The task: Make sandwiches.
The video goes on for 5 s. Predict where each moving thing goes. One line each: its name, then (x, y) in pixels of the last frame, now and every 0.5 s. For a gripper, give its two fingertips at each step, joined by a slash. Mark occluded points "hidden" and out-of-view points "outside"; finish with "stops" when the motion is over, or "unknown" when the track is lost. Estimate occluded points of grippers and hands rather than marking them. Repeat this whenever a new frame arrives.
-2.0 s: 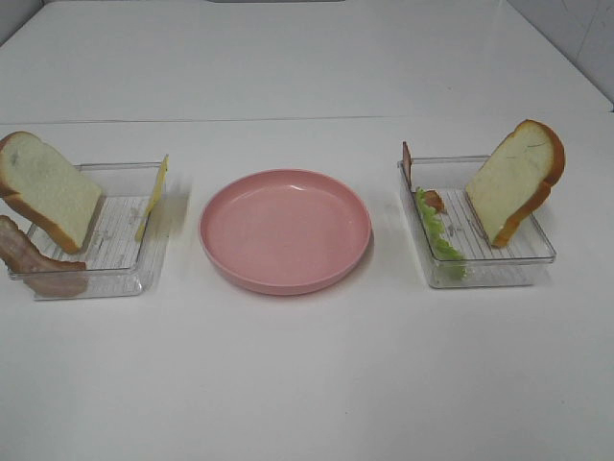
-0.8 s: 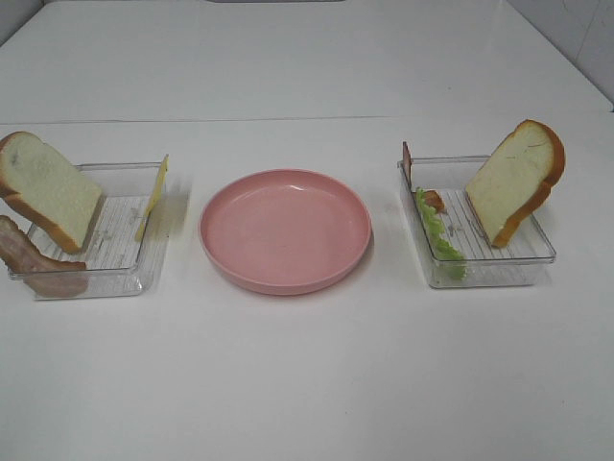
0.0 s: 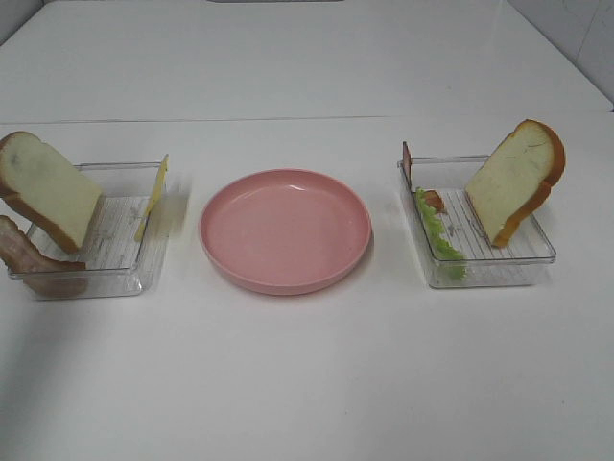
white bread slice: (49, 191) (49, 191) (50, 192) (51, 194) (47, 151) (42, 97) (36, 43) (209, 76) (264, 151) (286, 197) (296, 210)
left gripper: outside (0, 133)/(34, 126) (14, 159)/(40, 154) (30, 187)/(47, 184) (25, 147)/(42, 145) (17, 91)/(32, 88) (8, 36)/(23, 31) (191, 77)/(208, 69) (248, 155)/(266, 147) (271, 202)/(289, 194) (279, 214)/(297, 205)

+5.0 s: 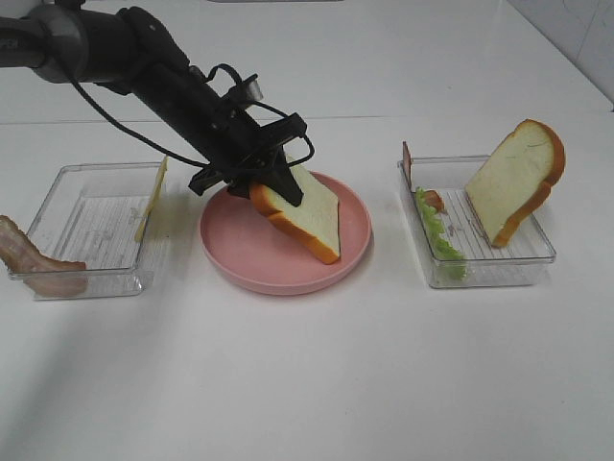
white bread slice: (296, 210) (289, 217) (283, 224) stops
left gripper: (279, 214)/(297, 205) (253, 217)/(311, 202) (210, 175)/(274, 169) (119, 94)/(191, 98) outside outside outside outside outside outside outside

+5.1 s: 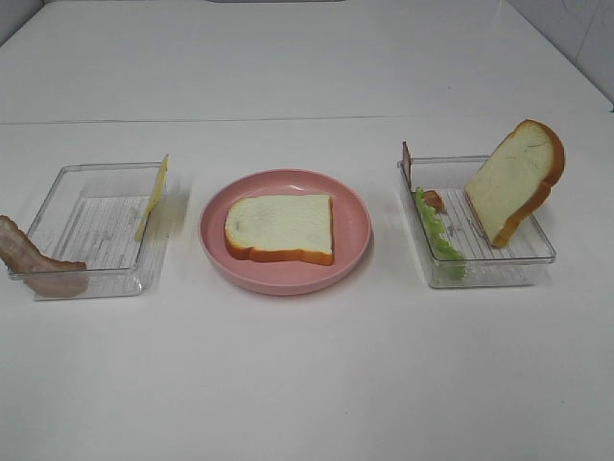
green lettuce leaf: (438, 235) (438, 235) (438, 235) (438, 235) (438, 235) (439, 235) (438, 225) (406, 185) (321, 146) (265, 170) (260, 197)
right gripper: outside outside outside outside outside (410, 234)/(432, 232) (420, 222)/(426, 220) (404, 180)/(409, 180) (325, 140)/(330, 141) (268, 162)/(272, 163) (271, 190)/(275, 191)

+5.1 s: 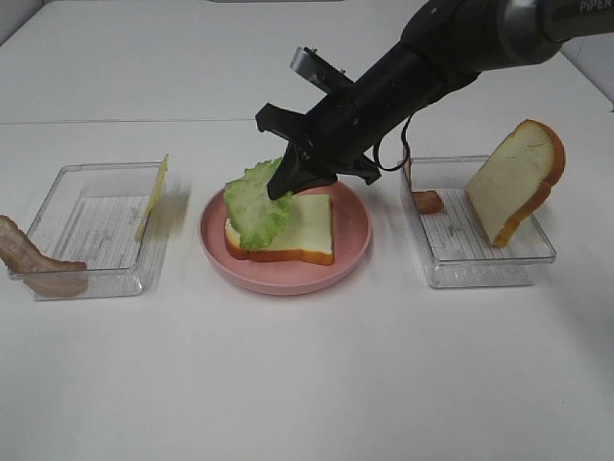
green lettuce leaf: (258, 204) (279, 210) (285, 220) stops
smooth bacon strip: (417, 185) (417, 185) (417, 185) (417, 185) (417, 185) (417, 185) (417, 185) (417, 185) (417, 185) (414, 164) (352, 126)
right gripper: (272, 198)/(275, 198) (297, 204)/(301, 204) (282, 203)/(328, 206) (280, 179)/(342, 185) (320, 124)/(390, 123) (361, 132)/(428, 122) (365, 156)/(428, 151) (370, 170)/(422, 168) (386, 170)/(412, 170) (404, 150)/(409, 149) (352, 103)/(357, 103)

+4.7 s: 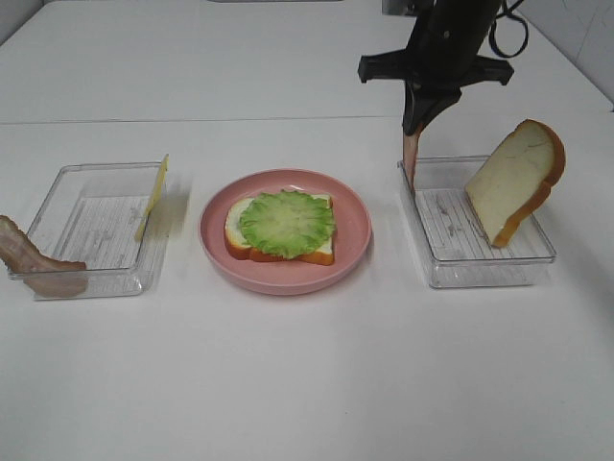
smooth bacon strip: (412, 148) (322, 115) (218, 159) (230, 184) (260, 206) (269, 211) (276, 214) (281, 216) stops
right gripper: (408, 134)/(413, 134) (324, 87)/(329, 88) (216, 137)/(221, 139) (238, 163)/(242, 164) (279, 183)/(284, 183) (305, 170)/(332, 166) (329, 152)/(381, 143) (376, 133)/(444, 122) (520, 113)/(566, 109) outside outside

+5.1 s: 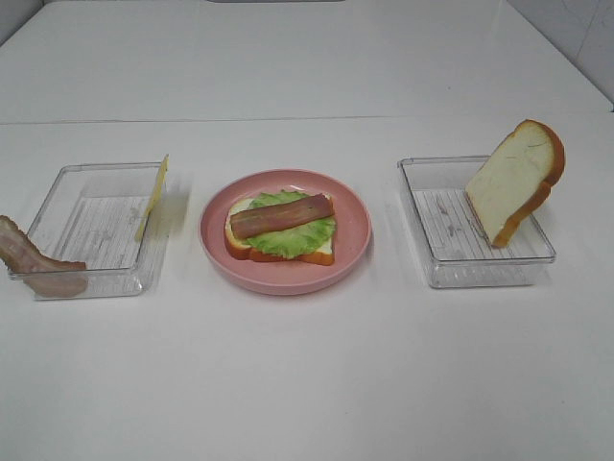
left gripper: outside outside outside outside outside outside (0, 241)/(20, 239) (0, 246)/(42, 244) (0, 247)/(32, 246) (1, 247)/(22, 246) (8, 247)/(13, 246)

